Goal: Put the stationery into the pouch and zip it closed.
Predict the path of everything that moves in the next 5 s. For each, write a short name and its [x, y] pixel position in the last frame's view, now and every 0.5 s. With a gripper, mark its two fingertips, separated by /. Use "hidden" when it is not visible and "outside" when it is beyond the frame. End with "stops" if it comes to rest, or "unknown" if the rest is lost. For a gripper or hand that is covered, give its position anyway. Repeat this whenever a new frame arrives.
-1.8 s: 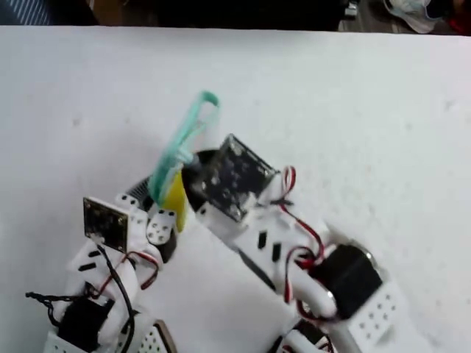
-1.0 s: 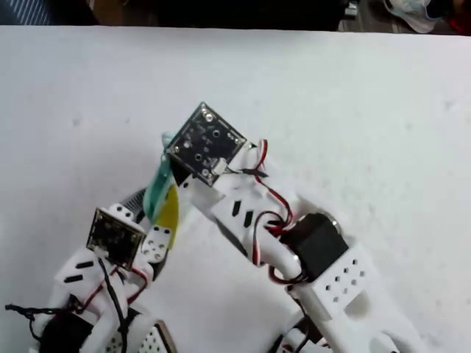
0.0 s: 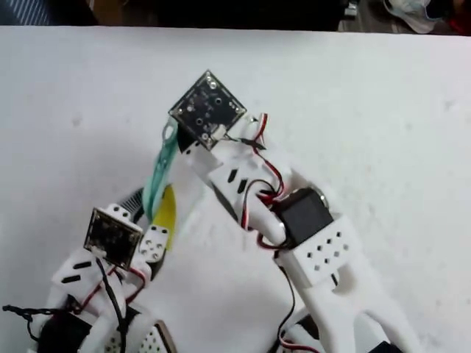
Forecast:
right gripper: [177, 124]/[182, 121] [196, 101]/[201, 97] [210, 79]/[216, 75] [209, 74]/[215, 71] [208, 71]/[214, 67] [208, 70]/[214, 66] [208, 70]/[214, 66] [233, 84]/[241, 80] [257, 98]/[269, 94] [281, 112]/[296, 107] [234, 120]/[272, 112]

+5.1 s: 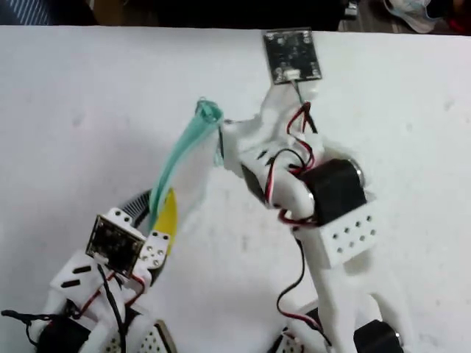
clear pouch with teal zipper: [187, 167] [187, 167] [201, 163] [216, 158] [222, 178] [225, 199] stops
left gripper: [165, 185]/[172, 188] [165, 185]/[172, 188] [166, 191]/[192, 205] [168, 196]/[212, 222] [147, 183]/[197, 199] [126, 168]/[178, 173] [127, 168]/[178, 173] [126, 166]/[170, 170] [110, 161]/[120, 163] [100, 165]/[107, 168] [73, 183]/[99, 186]
right gripper: [222, 121]/[265, 113] [166, 138]/[211, 121] [195, 119]/[226, 110] [224, 101]/[241, 98] [251, 125]/[265, 122] [273, 153]/[286, 150] [276, 160]/[290, 157] [293, 164]/[313, 164] [316, 163]/[339, 165] [305, 147]/[328, 146] [310, 150]/[327, 146]

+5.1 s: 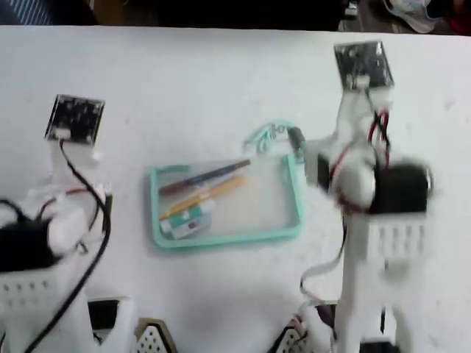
left gripper: [66, 187]/[97, 190] [75, 179]/[111, 180] [86, 174]/[122, 172] [108, 180]/[129, 179] [133, 212]/[143, 216] [134, 233]/[143, 235] [135, 237]/[143, 239] stops
right gripper: [312, 152]/[328, 147] [314, 154]/[325, 151] [314, 157]/[320, 156] [302, 172]/[308, 170] [293, 207]/[300, 207] [295, 237]/[303, 236] [297, 243]/[305, 241] stops

